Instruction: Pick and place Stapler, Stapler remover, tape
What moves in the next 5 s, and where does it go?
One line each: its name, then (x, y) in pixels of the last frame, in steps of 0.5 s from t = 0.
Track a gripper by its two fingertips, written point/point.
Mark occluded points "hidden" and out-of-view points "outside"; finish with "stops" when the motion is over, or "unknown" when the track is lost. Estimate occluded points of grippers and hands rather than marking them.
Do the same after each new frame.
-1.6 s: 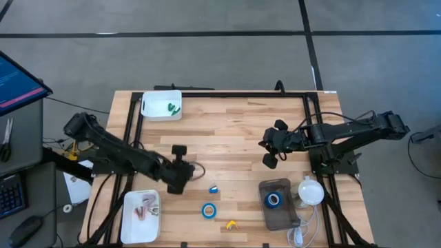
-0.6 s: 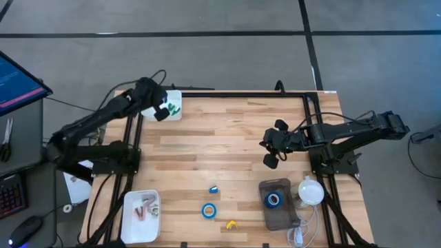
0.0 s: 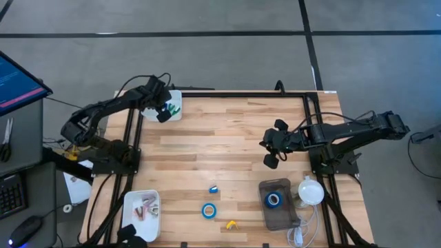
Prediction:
robot's left gripper: (163, 104)/(163, 104) (166, 99)/(166, 99) (172, 100)/(174, 104) (192, 118)/(192, 120) (194, 127)/(194, 129) (195, 142)/(195, 142) stops
robot's right gripper: (259, 144)/(259, 144) (259, 144)/(259, 144) (259, 144)/(259, 144) (259, 144)/(259, 144) (253, 148)/(253, 148) (251, 163)/(251, 163) (243, 180)/(243, 180) (233, 203)/(233, 203) (234, 215)/(234, 215) (240, 222)/(241, 221) (239, 225)/(243, 220)

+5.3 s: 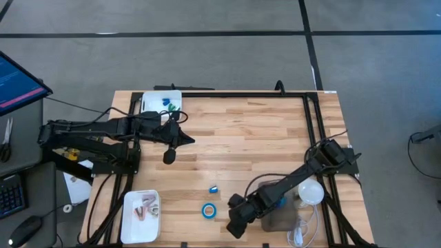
light blue tape roll: (278, 200) hidden hidden (269, 198) hidden hidden (269, 197) (269, 197) (269, 197) (268, 198) (264, 199)
robot's right gripper: (236, 227)/(240, 222) (234, 229)/(236, 225) (229, 224)/(230, 220) (225, 219)/(226, 216) (227, 220)/(228, 217) (230, 226)/(232, 224) (230, 234)/(232, 232) (232, 228)/(234, 226) (234, 224)/(236, 222) (235, 225)/(237, 223) (236, 234)/(237, 232)

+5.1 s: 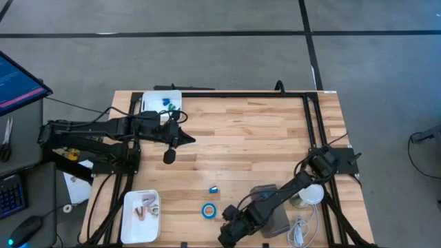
robot's right gripper: (233, 235)/(235, 233) (230, 229)/(232, 227) (233, 225)/(235, 222) (232, 225)/(233, 222) (237, 218)/(238, 215) (236, 223)/(237, 216) (235, 224)/(236, 218) (238, 222)/(240, 216) (235, 218)/(235, 218) (230, 194)/(230, 194) (238, 157)/(238, 157)

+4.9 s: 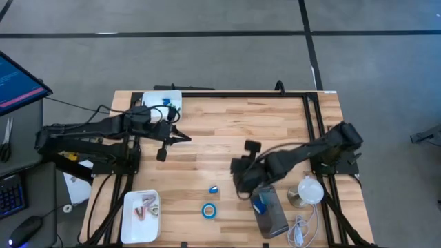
yellow staple remover: hidden (232, 147) (211, 136) (200, 123) (198, 120) stops
robot's left gripper: (191, 140)/(191, 140) (191, 129)/(191, 129) (195, 132)/(195, 132) (196, 125)/(195, 128) (195, 117)/(193, 125) (195, 117)/(193, 125) (195, 117)/(193, 124) (196, 120)/(195, 127) (198, 119)/(197, 126) (203, 120)/(202, 125) (203, 120)/(202, 125)
robot's right gripper: (237, 163)/(237, 163) (232, 144)/(232, 144) (212, 134)/(212, 134) (200, 118)/(200, 118) stops

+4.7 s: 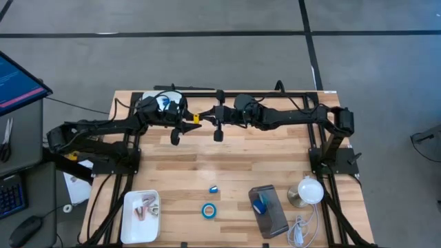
yellow staple remover: (196, 118) (197, 118) (197, 118) (196, 112) (178, 96) (166, 94) hidden hidden hidden hidden hidden
robot's left gripper: (203, 120)/(202, 125) (202, 121)/(202, 124) (202, 120)/(202, 122) (200, 115)/(200, 117) (184, 97)/(185, 98) (167, 98)/(169, 98) (162, 104)/(168, 107) (179, 106)/(180, 108) (190, 119)/(190, 119) (187, 133)/(187, 133) (188, 134)/(188, 134)
robot's right gripper: (197, 116)/(197, 116) (198, 117)/(198, 117) (199, 117)/(199, 115) (207, 115)/(207, 113) (218, 114)/(218, 114) (220, 110)/(221, 110) (220, 110)/(221, 109) (236, 122)/(236, 122) (250, 139)/(250, 139) (263, 157)/(263, 157) (261, 168)/(261, 168)

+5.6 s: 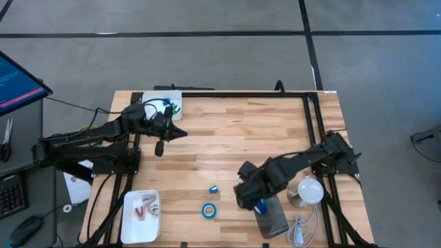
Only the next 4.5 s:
dark blue tape roll: (259, 207) (259, 207) hidden (259, 207) (259, 207) (252, 205) (243, 204) (239, 203) stops
robot's right gripper: (255, 185)/(255, 185) (260, 202)/(260, 202) (259, 204)/(261, 202) (255, 199)/(256, 194) (252, 189)/(252, 184) (256, 190)/(256, 186) (251, 185)/(251, 181) (252, 187)/(253, 183) (260, 190)/(261, 186) (267, 191)/(267, 187)

